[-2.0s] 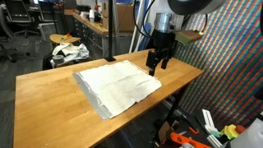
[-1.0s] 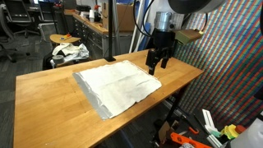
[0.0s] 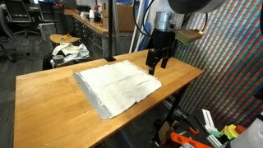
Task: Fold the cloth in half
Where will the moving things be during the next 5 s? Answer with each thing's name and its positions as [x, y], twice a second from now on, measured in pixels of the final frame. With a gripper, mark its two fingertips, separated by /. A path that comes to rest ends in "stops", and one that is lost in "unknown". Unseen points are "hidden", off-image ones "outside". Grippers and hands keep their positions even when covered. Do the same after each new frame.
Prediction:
gripper: [163, 67]/[152, 74] [163, 67]/[152, 74] [163, 67]/[152, 74] [163, 67]/[152, 74] [161, 68]/[150, 74] [153, 67]/[142, 71] [154, 68]/[145, 71] [159, 73]/[151, 75] [159, 78]/[152, 78] stops

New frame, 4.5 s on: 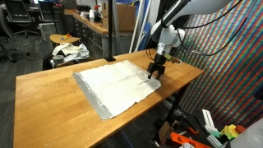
gripper: [157, 80]/[150, 79] [158, 80]/[151, 79] [158, 81]/[152, 81] [153, 82]/[148, 82] [152, 82]/[147, 82] [156, 84]/[151, 85] [156, 85]/[153, 86] [154, 85]/[153, 85] [151, 83]/[150, 83] [145, 82]/[144, 82] [143, 76]/[142, 76]

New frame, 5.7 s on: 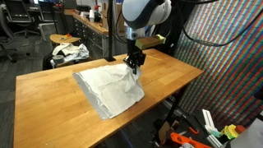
white cloth: [113, 87] [111, 89] [110, 91] [109, 91] [108, 91] [107, 90] [107, 90] [107, 90] [108, 89] stops
gripper: [136, 73]/[135, 73] [124, 79]/[123, 80] [115, 90]/[114, 91] [114, 103]/[113, 104] [111, 103]/[105, 112] [110, 87]/[97, 101] [122, 76]/[112, 86] [131, 87]/[122, 97] [134, 94]/[125, 103] [138, 92]/[129, 100] [142, 89]/[133, 98]

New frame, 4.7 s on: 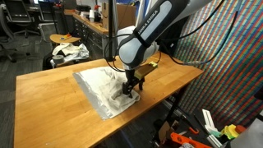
gripper: [141, 90]/[131, 98] [142, 89]/[133, 98] [140, 86]/[131, 94] [135, 86]/[125, 95] [125, 95]/[114, 103] [120, 101]/[109, 110] [114, 106]/[103, 115] [110, 113]/[99, 125] [105, 107]/[93, 119] [119, 91]/[109, 100] [133, 95]/[126, 102]

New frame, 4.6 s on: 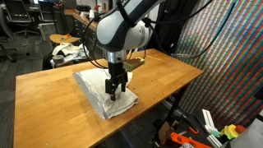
gripper: [124, 92]/[114, 100] [134, 96]/[127, 103] [132, 101]/[123, 106] [136, 101]/[128, 107] [142, 100]/[136, 108] [140, 93]/[134, 101] [140, 74]/[132, 81] [132, 68]/[123, 73] [133, 70]/[124, 73] stops

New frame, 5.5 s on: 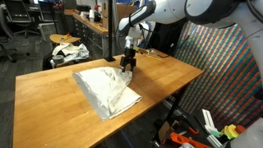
white cloth: [110, 89] [110, 89] [110, 89] [110, 88] [110, 88] [109, 89] [108, 91] [108, 91] [107, 92] [105, 93] [105, 93]
gripper: [131, 73]/[124, 73] [129, 76]/[123, 77] [127, 77]/[124, 78] [125, 76]/[124, 76] [121, 70]/[120, 70] [113, 68]/[112, 68] [97, 70]/[95, 70] [86, 76]/[84, 77] [79, 83]/[77, 83] [80, 84]/[72, 86] [100, 81]/[85, 84]

